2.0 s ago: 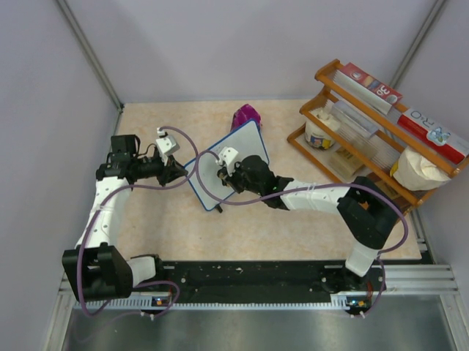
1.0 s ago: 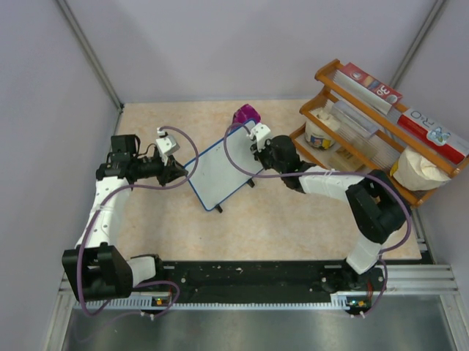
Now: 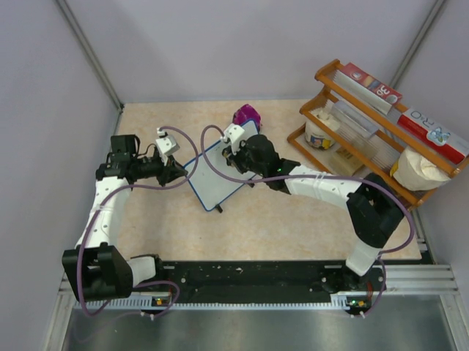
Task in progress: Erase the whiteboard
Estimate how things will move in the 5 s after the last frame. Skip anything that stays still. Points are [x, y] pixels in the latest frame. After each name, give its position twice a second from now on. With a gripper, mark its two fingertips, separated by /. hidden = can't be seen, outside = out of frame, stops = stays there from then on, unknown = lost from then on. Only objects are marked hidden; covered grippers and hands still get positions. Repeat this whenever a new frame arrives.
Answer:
robot's right gripper: [230, 158]/[232, 155] [220, 161]/[222, 158] [242, 141]/[244, 138] [245, 139]/[248, 136] [212, 154]/[214, 150] [207, 159]/[210, 156] [238, 140]/[240, 137] [239, 139]/[242, 136] [213, 156]/[216, 152] [200, 170]/[203, 167] [203, 179]/[205, 175]

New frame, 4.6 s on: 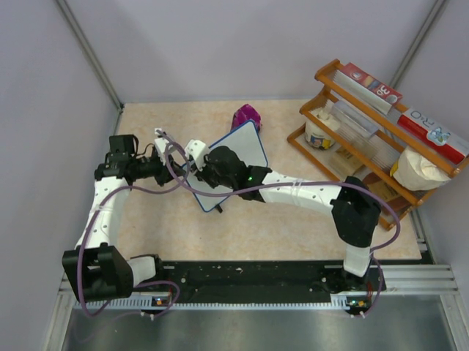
robot's right gripper: [199, 174]/[201, 170] [207, 178]/[209, 175] [242, 162]/[244, 159] [260, 155]/[263, 153] [245, 165]/[247, 163] [218, 189]/[220, 186] [215, 193]/[217, 190] [236, 177]/[238, 174] [246, 166]/[248, 163] [229, 176]/[231, 173] [228, 176]/[230, 173]

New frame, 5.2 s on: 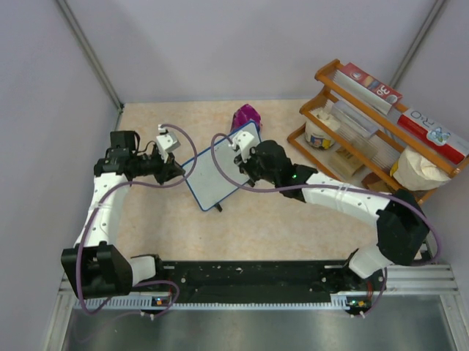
yellow and black eraser: hidden [294, 181] [303, 194] [304, 196] [305, 198] [307, 201] [308, 202] [313, 208] stops
robot's left gripper: [183, 169]/[184, 171] [183, 170]/[184, 172] [182, 168]/[183, 170] [178, 166]/[181, 170] [176, 166]/[180, 171] [174, 165]/[181, 175] [169, 157]/[182, 174] [156, 147]/[175, 162] [146, 146]/[168, 158] [140, 148]/[163, 158] [130, 149]/[156, 155]
robot's right gripper: [242, 165]/[245, 162] [293, 178]/[295, 175] [304, 193]/[307, 190] [304, 195]/[306, 192] [306, 199]/[308, 196] [307, 201]/[310, 198] [308, 202]/[311, 200] [312, 209]/[315, 206] [308, 208]/[315, 200] [299, 198]/[316, 183] [301, 169]/[325, 154]

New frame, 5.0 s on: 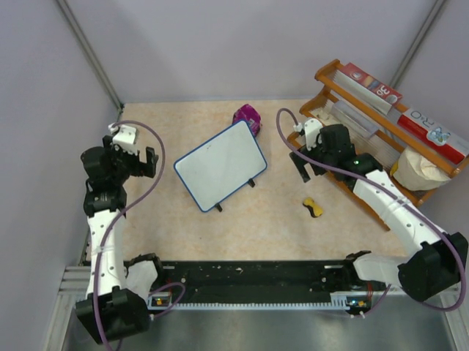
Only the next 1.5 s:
robot's left gripper: [131, 149]/[157, 156] [127, 153]/[155, 157] [123, 157]/[151, 159] [131, 157]/[158, 161]
robot's right gripper: [301, 169]/[324, 154] [311, 160]/[339, 149] [318, 153]/[348, 143] [319, 148]/[351, 139]

